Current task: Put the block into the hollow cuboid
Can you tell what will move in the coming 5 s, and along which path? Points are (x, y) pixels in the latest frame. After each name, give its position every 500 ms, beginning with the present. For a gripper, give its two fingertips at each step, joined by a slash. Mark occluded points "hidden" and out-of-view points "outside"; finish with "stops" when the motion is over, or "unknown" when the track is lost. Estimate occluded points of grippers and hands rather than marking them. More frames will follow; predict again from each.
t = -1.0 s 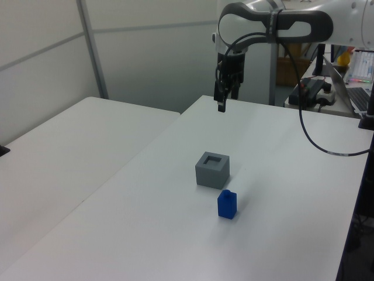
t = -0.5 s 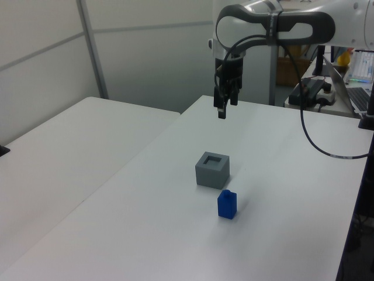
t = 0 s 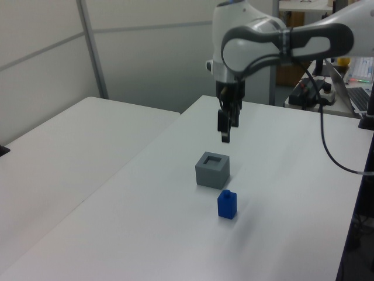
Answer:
blue block: (227, 205) (227, 205) (227, 205) (227, 205) (227, 205) (227, 205) (220, 193) (206, 161) (208, 147) (212, 149) (213, 151)
gripper: (235, 127)/(226, 141) (233, 155)/(227, 172) (230, 174)/(225, 191) (229, 184)/(224, 202) (231, 187)/(226, 205) (233, 192)/(230, 207) (228, 188)/(225, 198) (211, 152)/(206, 160) (219, 136)/(214, 143) (220, 141)/(215, 149) (220, 143)/(215, 151)

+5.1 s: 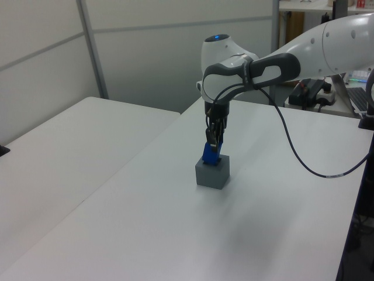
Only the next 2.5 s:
gripper: (220, 144)/(215, 151) (221, 145)/(217, 153) (222, 148)/(218, 156) (223, 141)/(214, 155) (222, 130)/(211, 144) (224, 117)/(211, 130)

